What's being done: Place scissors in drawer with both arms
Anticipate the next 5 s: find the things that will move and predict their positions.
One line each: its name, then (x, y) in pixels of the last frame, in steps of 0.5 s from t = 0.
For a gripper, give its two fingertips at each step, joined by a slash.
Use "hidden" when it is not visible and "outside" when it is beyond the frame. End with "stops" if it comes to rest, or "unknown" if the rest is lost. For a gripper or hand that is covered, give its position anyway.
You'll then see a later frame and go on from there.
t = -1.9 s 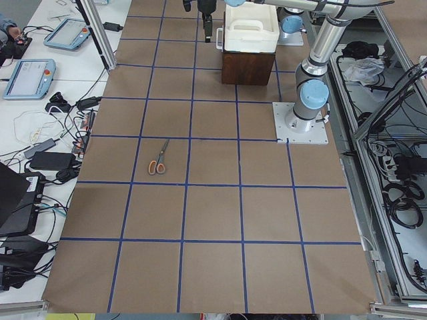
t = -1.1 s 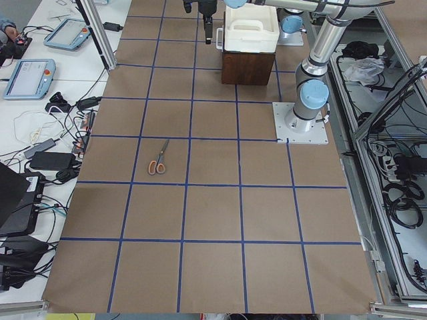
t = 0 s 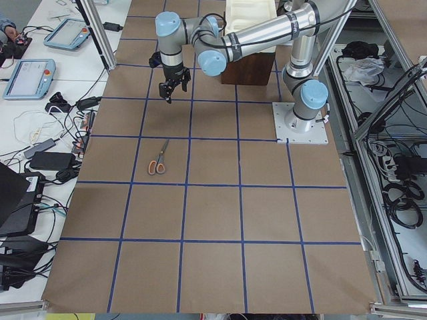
robot's left gripper: (171, 102)/(185, 91) (156, 131)/(176, 128) (145, 138)/(164, 141) (146, 141)/(164, 145) (156, 149)/(174, 151) (155, 155)/(173, 158) (152, 152)/(169, 157) (152, 154)/(168, 158) (154, 156)/(169, 159) (157, 157)/(167, 159) (158, 157)/(165, 159)
robot's right gripper: outside (193, 7)/(208, 5) (194, 22)/(210, 20) (195, 34)/(211, 32) (198, 40)/(214, 37) (201, 41)/(216, 38) (204, 42)/(218, 38) (205, 43)/(219, 39) (207, 43)/(221, 39) stops

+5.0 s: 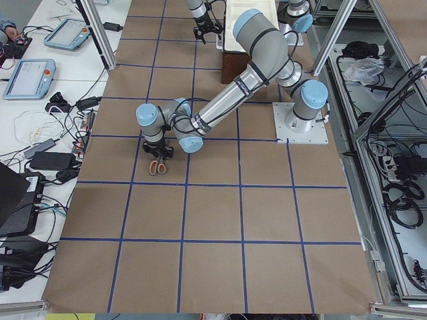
orange-handled scissors: (159, 159) (159, 150) (159, 139) (167, 116) (174, 93) (182, 71) (185, 66) (187, 62) stops
wooden drawer with white handle: (238, 42) (238, 42) (237, 42) (234, 42) (231, 42) (228, 42) (225, 42) (222, 42) (218, 42) (214, 42) (211, 42)
robot's left gripper: (158, 157)/(165, 159) (157, 153)/(164, 154) (158, 137)/(165, 139) (162, 117)/(170, 118) (171, 91)/(178, 92) (180, 72)/(187, 72) (184, 63)/(191, 64) stops
robot's right gripper: (208, 45)/(222, 41) (208, 46)/(222, 42) (208, 48)/(221, 43) (204, 48)/(218, 43) (199, 47)/(213, 43) (195, 46)/(209, 42) (191, 47)/(205, 44) (186, 47)/(201, 44) (184, 45)/(199, 43) (180, 46)/(195, 43) (178, 46)/(192, 44)

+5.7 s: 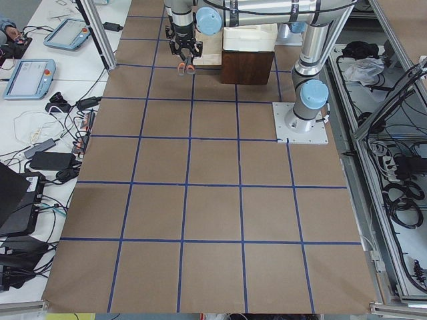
orange-handled scissors: (187, 62) (187, 62) (187, 61) (191, 54) (196, 46) (200, 39) (204, 39) (207, 39) (208, 41) (209, 43) (210, 45)
robot's left gripper: (185, 63)/(192, 64) (185, 63)/(192, 64) (185, 63)/(192, 64) (186, 61)/(193, 61) (195, 44)/(202, 45) (199, 39)/(206, 39) (203, 39)/(209, 39) (205, 41)/(211, 41) (206, 43)/(212, 43) (207, 46)/(213, 46) (207, 48)/(213, 48)
robot's right gripper: (177, 45)/(191, 43) (174, 41)/(189, 40) (172, 27)/(188, 25) (171, 1)/outside outside outside outside outside outside outside outside

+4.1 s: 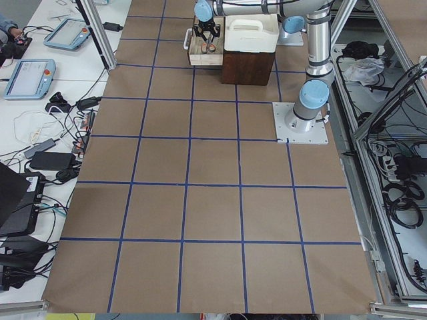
robot's left gripper: (206, 44)/(212, 44) (207, 46)/(212, 46) (208, 48)/(214, 48) (203, 45)/(218, 45) (199, 35)/(215, 34) (188, 32)/(205, 29) (186, 39)/(200, 30) (191, 47)/(197, 34) (194, 55)/(197, 42) (198, 51)/(196, 38) (200, 49)/(198, 36)

